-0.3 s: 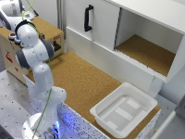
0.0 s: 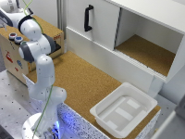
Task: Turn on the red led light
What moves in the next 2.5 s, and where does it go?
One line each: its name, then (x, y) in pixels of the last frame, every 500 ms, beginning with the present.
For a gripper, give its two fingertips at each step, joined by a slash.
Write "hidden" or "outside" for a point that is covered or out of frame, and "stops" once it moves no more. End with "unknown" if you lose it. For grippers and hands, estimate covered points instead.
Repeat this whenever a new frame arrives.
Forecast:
robot gripper: (6, 32)/(20, 29) (7, 32)/(17, 30) (8, 33)/(14, 31) (11, 33)/(12, 33) (11, 33)/(12, 33) (11, 28)/(12, 28)

